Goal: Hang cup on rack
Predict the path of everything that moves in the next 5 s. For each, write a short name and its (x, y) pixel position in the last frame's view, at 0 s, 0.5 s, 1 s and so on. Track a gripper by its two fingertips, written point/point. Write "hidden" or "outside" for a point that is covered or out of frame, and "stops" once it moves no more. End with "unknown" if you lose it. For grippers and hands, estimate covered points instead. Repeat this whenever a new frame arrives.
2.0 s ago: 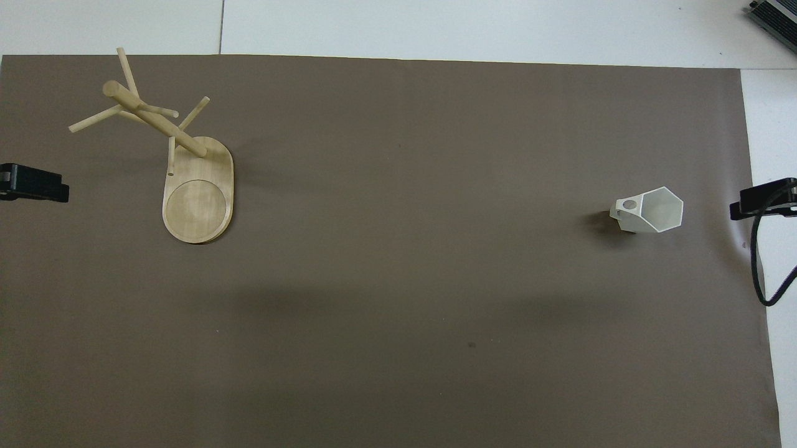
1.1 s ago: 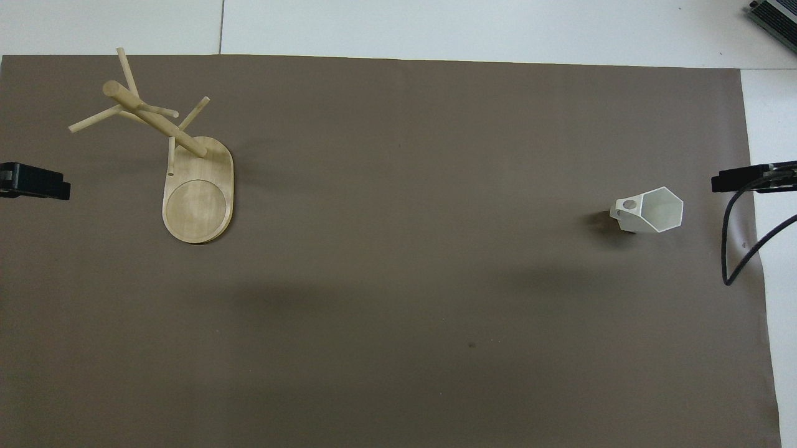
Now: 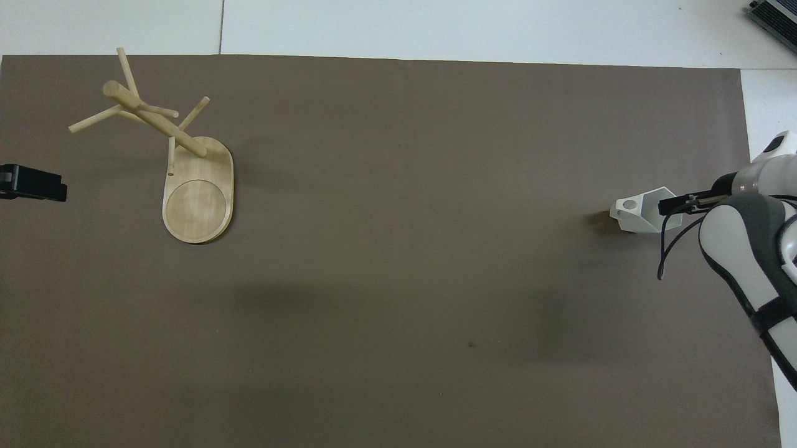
white faceted cup: (649, 210) (649, 210) (651, 210) (645, 202) (632, 186) (545, 168) (426, 158) (376, 158) (318, 169) (271, 174) (252, 183)
robot's left gripper: (55, 192)/outside (56, 192)/outside (55, 192)/outside (55, 190)/outside (63, 191)/outside (63, 190)/outside (71, 194)/outside (118, 200)/(55, 179) (166, 205)/(127, 159) (186, 217)/(170, 157) (206, 217)/(202, 155)
robot's right gripper: (707, 202)/(660, 208) (699, 203)/(660, 208) (680, 205)/(673, 205) (675, 198)/(673, 198) (662, 181)/(660, 181) (583, 163)/(581, 163) (465, 158)/(463, 157) (427, 160)/(425, 158) (355, 173)/(352, 172) (304, 182)/(302, 181) (292, 189)/(290, 187)

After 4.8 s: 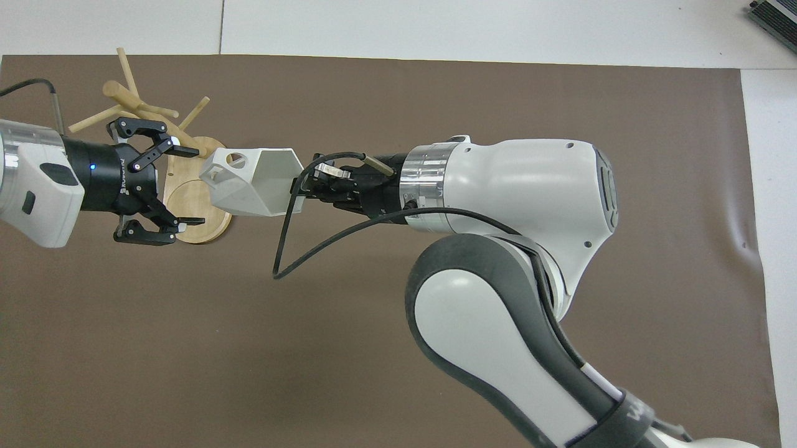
white faceted cup: (253, 182) (249, 184) (249, 184) (248, 186) (248, 187) (246, 189) (244, 189) (240, 187) (230, 176) (225, 160) (223, 149)
robot's left gripper: (194, 217)/(187, 154) (223, 218)/(221, 159) (233, 228)/(234, 168) (232, 231)/(234, 168) (230, 230)/(231, 168) (233, 223)/(233, 174) (232, 224)/(233, 174) (229, 224)/(229, 174) (210, 212)/(204, 165) (220, 200)/(200, 163) (225, 188)/(196, 159)
robot's right gripper: (297, 188)/(294, 187) (291, 191)/(289, 189) (291, 191)/(289, 190) (291, 191)/(288, 190) (290, 193)/(287, 192) (290, 194)/(288, 193) (297, 196)/(283, 189) (331, 194)/(284, 165) (375, 164)/(326, 148) (457, 145)/(409, 161) (564, 158)/(521, 182)

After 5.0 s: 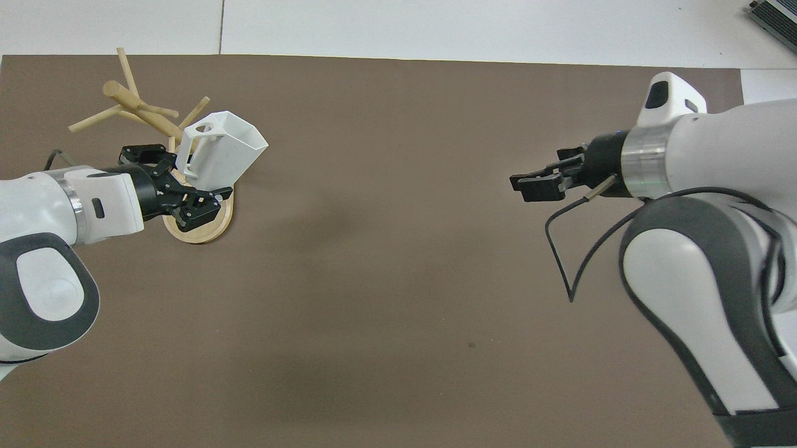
white faceted cup: (223, 149) (216, 147) (212, 142) (205, 125) (203, 121) (193, 121) (182, 121) stops
robot's left gripper: (225, 188)/(197, 159) (221, 187)/(187, 166) (225, 181)/(191, 164) (218, 158)/(181, 143) (218, 157)/(181, 143) (212, 156)/(175, 146) (201, 153)/(164, 148) (203, 154)/(167, 153) (202, 157)/(160, 155) (185, 151)/(134, 147) (127, 168)/(65, 157)
robot's right gripper: (558, 157)/(515, 181) (653, 182)/(607, 198) (716, 203)/(659, 218) (778, 209)/(718, 217) outside/(739, 218) outside/(745, 216) outside/(744, 219) outside/(744, 221) outside/(742, 221) outside/(734, 219) outside/(733, 219)

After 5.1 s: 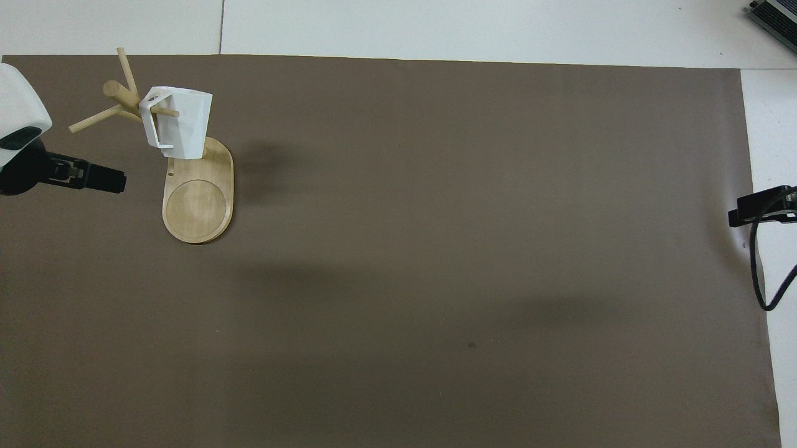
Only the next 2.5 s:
robot's left gripper: (119, 177)/(54, 166) (105, 203)/(35, 189) (99, 203)/(29, 190) (95, 202)/(24, 191) stops

